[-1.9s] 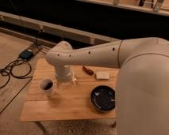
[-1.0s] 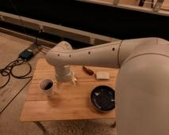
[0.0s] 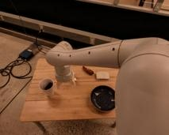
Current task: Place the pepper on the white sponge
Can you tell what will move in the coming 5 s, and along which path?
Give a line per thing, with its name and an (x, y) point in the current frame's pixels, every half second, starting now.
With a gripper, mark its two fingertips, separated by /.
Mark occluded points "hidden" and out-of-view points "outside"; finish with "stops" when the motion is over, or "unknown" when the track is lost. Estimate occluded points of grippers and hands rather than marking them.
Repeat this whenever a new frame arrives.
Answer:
robot's right gripper: (59, 89)/(75, 87) (59, 89)/(76, 87) (69, 86)/(84, 85) (79, 83)/(93, 81) (84, 80)/(96, 76) (85, 78)/(96, 73) (85, 76)/(95, 71) (85, 75)/(94, 69) (85, 74)/(93, 69) (85, 74)/(92, 69) (89, 71)/(90, 70)

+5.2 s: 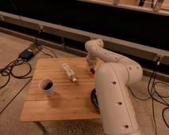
dark red pepper: (91, 69) (97, 72) (102, 76) (103, 77) (104, 76) (104, 76) (103, 76) (101, 78) (97, 81) (95, 83) (96, 82)
robot's right gripper: (90, 71)/(91, 70) (95, 72)/(95, 72) (100, 76)/(101, 76) (102, 77)/(102, 76) (102, 76)/(103, 75) (99, 77)/(106, 75) (96, 76)/(109, 73) stops

